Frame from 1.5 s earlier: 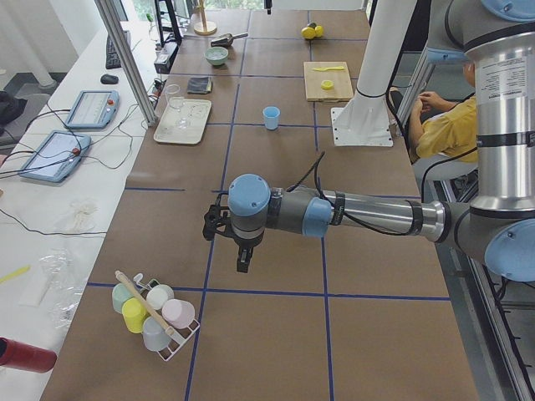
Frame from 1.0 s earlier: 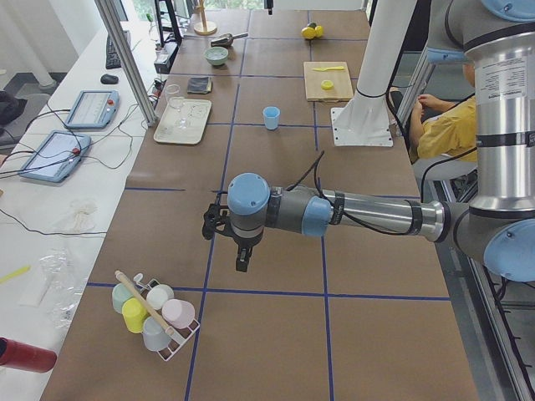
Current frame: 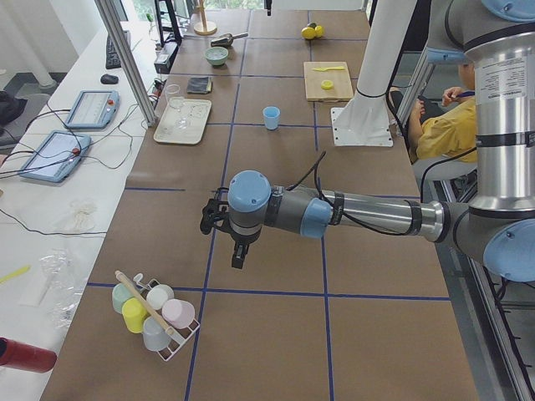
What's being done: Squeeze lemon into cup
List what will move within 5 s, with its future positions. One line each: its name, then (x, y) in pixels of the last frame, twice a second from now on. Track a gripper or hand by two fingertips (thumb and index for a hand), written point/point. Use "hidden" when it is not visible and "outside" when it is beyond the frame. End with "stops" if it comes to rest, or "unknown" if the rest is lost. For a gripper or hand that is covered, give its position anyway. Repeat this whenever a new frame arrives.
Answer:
hand on the right: (446, 100)/(442, 102) (440, 101)/(435, 101) (433, 102)/(428, 100) (426, 103)/(421, 99) (425, 109)/(420, 107) (425, 110)/(420, 108) (425, 110)/(420, 108) stops
robot's left gripper: (239, 262)/(248, 233) (241, 263)/(249, 234) (243, 265)/(251, 236) (243, 265)/(251, 236) (243, 265)/(251, 236) (245, 267)/(252, 238) (246, 267)/(254, 238) stops
robot's right gripper: (270, 19)/(269, 13) (279, 33)/(275, 28) (290, 54)/(287, 48) (310, 76)/(307, 68) (323, 83)/(322, 75) (328, 86)/(326, 77) (329, 88)/(327, 80) (327, 90)/(325, 81) (326, 90)/(324, 82) stops

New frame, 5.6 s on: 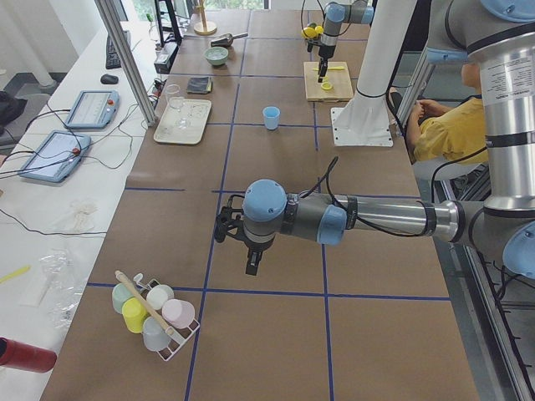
yellow lemon slice: (324, 80) (312, 83) (301, 87) (291, 94) (281, 101) (273, 106) hidden hidden hidden hidden hidden
robot's left gripper: (252, 268)/(259, 239) (254, 269)/(261, 240) (255, 270)/(261, 241) (255, 270)/(261, 241) (255, 270)/(261, 241) (255, 270)/(261, 240) (254, 270)/(261, 240) (249, 260)/(257, 232) (250, 223)/(257, 200) (256, 207)/(259, 186) (257, 214)/(258, 197)
robot's right gripper: (319, 84)/(319, 79) (309, 86)/(309, 81) (291, 91)/(293, 86) (271, 100)/(274, 95) (265, 110)/(268, 104) (267, 113)/(271, 106) (270, 114)/(274, 107) (271, 96)/(275, 87) (269, 69)/(270, 60) (264, 58)/(264, 48) (265, 57)/(265, 47)

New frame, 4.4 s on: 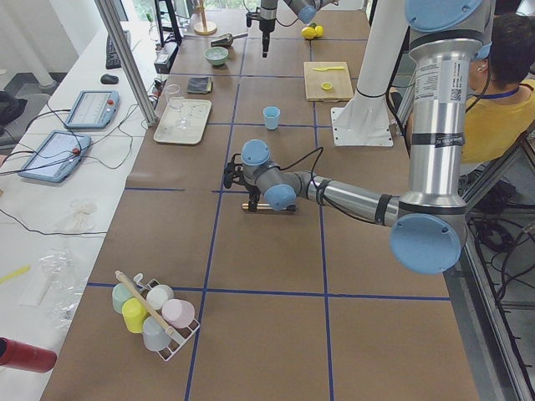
metal muddler with black tip: (269, 207) (269, 207) (269, 207) (269, 207) (269, 204) (265, 179) (261, 135) (265, 100) (263, 90) (262, 86) (262, 93)
robot's left gripper: (254, 209)/(258, 188) (258, 212)/(259, 194) (257, 214)/(258, 200) (257, 214)/(258, 203) (258, 213)/(259, 206) (257, 189)/(258, 184) (248, 134)/(250, 129) (255, 101)/(257, 97) (250, 79)/(252, 74) (254, 84)/(256, 79) (253, 92)/(255, 87)
robot's right gripper: (265, 59)/(265, 50) (265, 57)/(265, 47) (265, 56)/(265, 47) (265, 56)/(265, 46) (265, 55)/(265, 46) (264, 53)/(265, 45) (262, 50)/(263, 42) (260, 47)/(261, 39) stops

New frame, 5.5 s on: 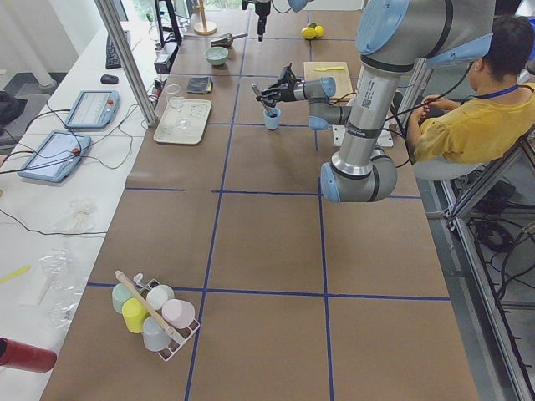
metal muddler with black tip: (264, 101) (265, 92) (267, 82) (266, 80) (256, 110) (252, 143) (262, 187) (262, 197) (261, 207) (261, 216) (261, 218)
robot's left gripper: (257, 100)/(259, 96) (258, 103)/(260, 99) (259, 93)/(261, 88) (256, 64)/(260, 60) (249, 92)/(253, 88) (239, 146)/(243, 141) (254, 204)/(256, 198) (258, 223)/(258, 217) (253, 224)/(253, 218) stops

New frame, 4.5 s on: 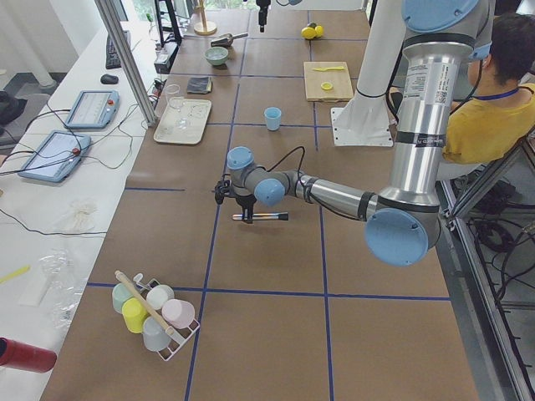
hand on the right: outside outside outside outside outside outside outside (432, 102)/(427, 100) (434, 97)/(430, 94) (436, 92)/(432, 87) outside
robot's left gripper: (250, 223)/(251, 218) (251, 223)/(252, 217) (251, 223)/(252, 217) (251, 224)/(252, 214) (247, 211)/(250, 199) (237, 235)/(246, 213) (227, 269)/(238, 241) (217, 270)/(226, 240) (228, 289)/(235, 260) (235, 291)/(241, 262) (240, 286)/(245, 257)
robot's right gripper: (263, 34)/(265, 26) (263, 34)/(265, 26) (263, 33)/(265, 26) (262, 33)/(265, 26) (258, 26)/(260, 18) (255, 13)/(256, 6) (259, 8)/(259, 1) (262, 9)/(262, 3) (263, 12)/(263, 6) (265, 16)/(264, 9) (265, 17)/(264, 10)

